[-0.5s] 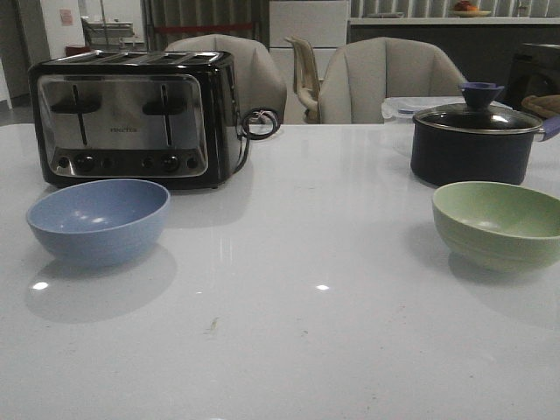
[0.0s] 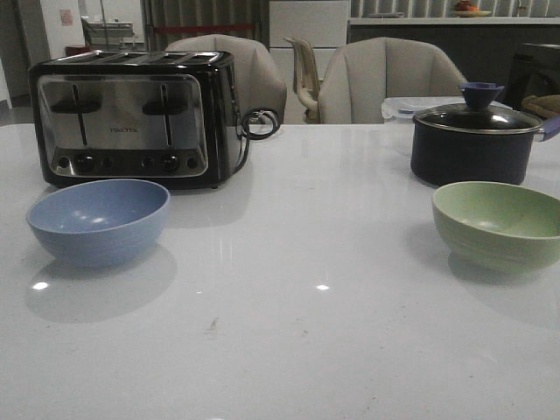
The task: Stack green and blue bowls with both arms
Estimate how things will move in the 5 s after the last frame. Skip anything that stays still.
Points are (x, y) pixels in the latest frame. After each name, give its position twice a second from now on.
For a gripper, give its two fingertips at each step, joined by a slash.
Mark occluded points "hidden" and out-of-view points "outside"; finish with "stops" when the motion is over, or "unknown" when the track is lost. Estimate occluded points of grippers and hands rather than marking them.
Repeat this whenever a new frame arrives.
green bowl: (501, 227) (501, 227) (501, 227) (501, 227) (501, 227) (501, 227) (501, 227) (495, 221) (448, 177) (312, 252) (250, 279)
robot's right gripper: outside outside outside outside outside outside (552, 219)/outside outside (510, 174)/(528, 174) (339, 229)/(355, 225) (286, 258)/(311, 254)

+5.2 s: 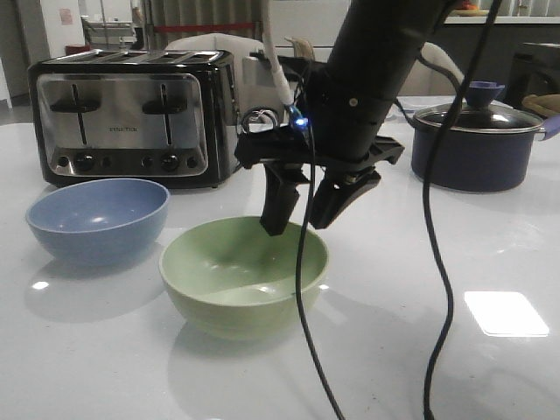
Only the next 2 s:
robot's right gripper: (271, 238)/(310, 233) (334, 133)/(375, 127) (517, 105)/(558, 97) outside outside

